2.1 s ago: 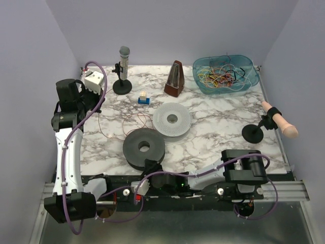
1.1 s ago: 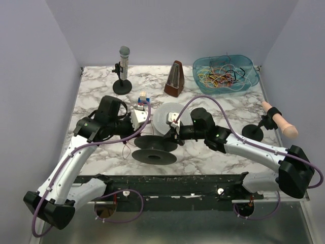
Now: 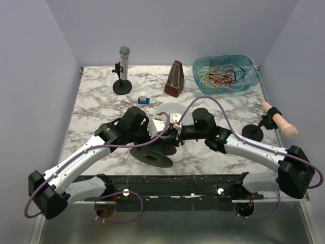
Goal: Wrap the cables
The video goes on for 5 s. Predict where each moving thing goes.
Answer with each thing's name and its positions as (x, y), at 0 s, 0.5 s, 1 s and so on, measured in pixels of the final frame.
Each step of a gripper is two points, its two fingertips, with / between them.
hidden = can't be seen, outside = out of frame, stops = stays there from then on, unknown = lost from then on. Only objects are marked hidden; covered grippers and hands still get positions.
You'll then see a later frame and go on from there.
robot's left gripper: (150, 143)/(150, 143) (151, 144)/(151, 144) (150, 146)/(150, 146) (151, 143)/(151, 143) (151, 143)/(151, 143) (151, 144)/(151, 144) (151, 143)/(151, 143) (146, 134)/(151, 146) (148, 134)/(153, 149) (154, 138)/(155, 141) (157, 142)/(158, 144)
robot's right gripper: (161, 141)/(161, 134) (166, 134)/(170, 117) (156, 170)/(159, 160) (172, 133)/(183, 120) (164, 144)/(168, 130) (158, 143)/(161, 130) (157, 140)/(158, 135) (158, 137)/(158, 137) stops

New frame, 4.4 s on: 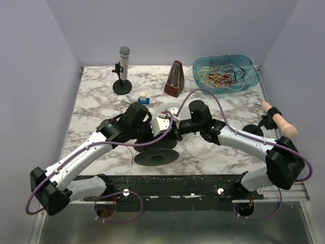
black spool: (155, 149) (154, 151) (153, 152) (146, 122) (131, 91) (123, 79) (124, 78) (123, 82) (121, 86) (122, 86) (123, 97)
thin red cable: (145, 143) (145, 143) (144, 144) (137, 135) (134, 127) (129, 123) (130, 123) (135, 127) (132, 127) (129, 125) (127, 127)
robot's left gripper: (153, 138)/(155, 142) (156, 141)/(157, 144) (156, 142)/(156, 142) (146, 118)/(146, 118) (124, 81)/(124, 81) (113, 70)/(113, 70) (114, 69)/(114, 69) (113, 72)/(113, 72) (112, 78)/(112, 78) (113, 76)/(113, 76) (114, 79)/(114, 79)
robot's right gripper: (159, 137)/(159, 137) (159, 138)/(159, 138) (159, 140)/(158, 130) (166, 114)/(173, 97) (149, 137)/(154, 118) (135, 144)/(141, 130) (144, 143)/(148, 138) (154, 139)/(154, 139) (154, 135)/(161, 127) (142, 151)/(151, 143) (143, 145)/(143, 145)

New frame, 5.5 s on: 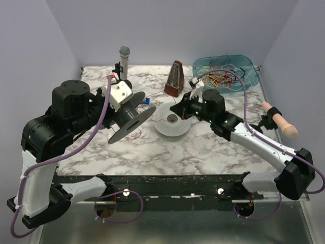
black spool: (127, 117) (135, 129) (139, 113) (142, 84) (127, 41) (125, 41) (124, 43) (128, 50) (131, 67) (132, 98) (132, 127)
thin red cable: (148, 110) (163, 103) (161, 111) (138, 132) (132, 130) (132, 131) (130, 127) (129, 122) (137, 121) (151, 116) (162, 109)
robot's left gripper: (124, 107)/(124, 107) (133, 125)/(133, 125) (140, 104)/(140, 104) (135, 78)/(135, 78) (114, 34)/(114, 34) (111, 34)/(111, 34) (106, 35)/(106, 35) (111, 34)/(111, 34) (119, 57)/(119, 57) (128, 98)/(128, 98) (136, 125)/(136, 125)
robot's right gripper: (171, 107)/(171, 107) (198, 77)/(198, 77) (170, 89)/(170, 89) (128, 123)/(128, 123) (130, 136)/(130, 136) (131, 128)/(134, 123) (130, 119)/(135, 115) (127, 113)/(130, 111) (148, 108)/(148, 108) (179, 91)/(179, 91) (190, 83)/(190, 83)

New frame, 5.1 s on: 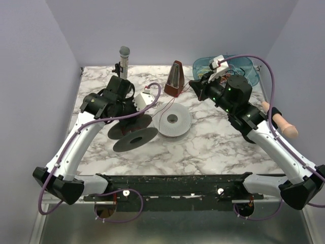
black spool: (133, 133) (134, 93) (131, 62) (138, 45) (143, 51) (144, 46) (147, 60) (147, 82) (141, 101) (141, 78) (143, 54)
thin red cable: (165, 108) (158, 116) (130, 127) (133, 110) (143, 90) (145, 90) (156, 98) (162, 104) (158, 102) (147, 102) (143, 99)
robot's left gripper: (136, 122)/(136, 122) (133, 83)/(133, 83) (122, 50)/(122, 50) (125, 35)/(125, 35) (130, 40)/(130, 40) (129, 36)/(129, 36) (126, 38)/(126, 38) (133, 90)/(133, 90) (139, 105)/(139, 105) (140, 75)/(140, 75) (131, 40)/(131, 40)
robot's right gripper: (190, 82)/(190, 82) (164, 104)/(164, 104) (134, 121)/(134, 121) (134, 108)/(136, 106) (138, 110)/(147, 103) (140, 122)/(152, 112) (152, 124)/(152, 124) (185, 92)/(185, 92) (167, 87)/(167, 87) (136, 101)/(136, 101) (129, 117)/(130, 117)

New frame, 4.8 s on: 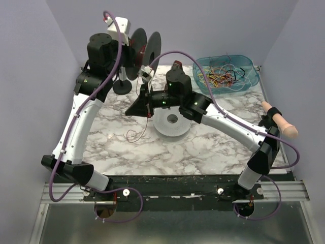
black spool: (143, 56) (143, 51) (142, 47) (142, 44) (142, 43) (143, 43) (144, 45) (140, 93) (137, 119) (141, 107) (146, 85)
thin red cable: (140, 102) (147, 96) (144, 92) (140, 88) (144, 89) (141, 84) (141, 81) (148, 97) (152, 112) (145, 111) (136, 101)
robot's left gripper: (134, 50)/(134, 50) (132, 42)/(132, 42) (130, 38)/(130, 38) (128, 36)/(128, 36) (127, 35)/(127, 35) (128, 35)/(128, 35) (128, 35)/(128, 35) (133, 84)/(133, 84) (137, 113)/(137, 113) (142, 98)/(142, 98) (137, 76)/(137, 76)
robot's right gripper: (126, 113)/(126, 113) (129, 116)/(130, 113) (137, 123)/(141, 115) (142, 125)/(146, 117) (150, 117)/(158, 108) (146, 112)/(150, 108) (146, 108)/(146, 108) (177, 94)/(177, 94) (178, 103)/(178, 103) (153, 110)/(153, 110) (131, 113)/(131, 113)

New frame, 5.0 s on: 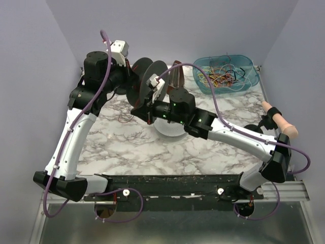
black spool: (146, 84) (149, 76) (153, 73) (154, 82) (156, 100) (146, 109) (124, 105) (120, 108) (119, 109) (117, 111) (120, 117)
thin red cable: (135, 101) (146, 84) (151, 79) (152, 87) (154, 103) (145, 111) (124, 107) (120, 109) (119, 110) (117, 112) (120, 118)
robot's left gripper: (138, 75)/(138, 75) (138, 68)/(138, 68) (140, 62)/(140, 62) (143, 67)/(143, 67) (147, 90)/(147, 90) (139, 101)/(139, 101) (112, 100)/(112, 100) (110, 108)/(110, 108) (108, 110)/(109, 109) (107, 104)/(107, 104) (114, 114)/(115, 113)
robot's right gripper: (131, 112)/(131, 112) (144, 107)/(144, 107) (158, 110)/(158, 110) (168, 112)/(168, 112) (176, 115)/(182, 110) (180, 120)/(189, 113) (176, 119)/(185, 111) (177, 119)/(185, 111) (176, 121)/(186, 110) stops

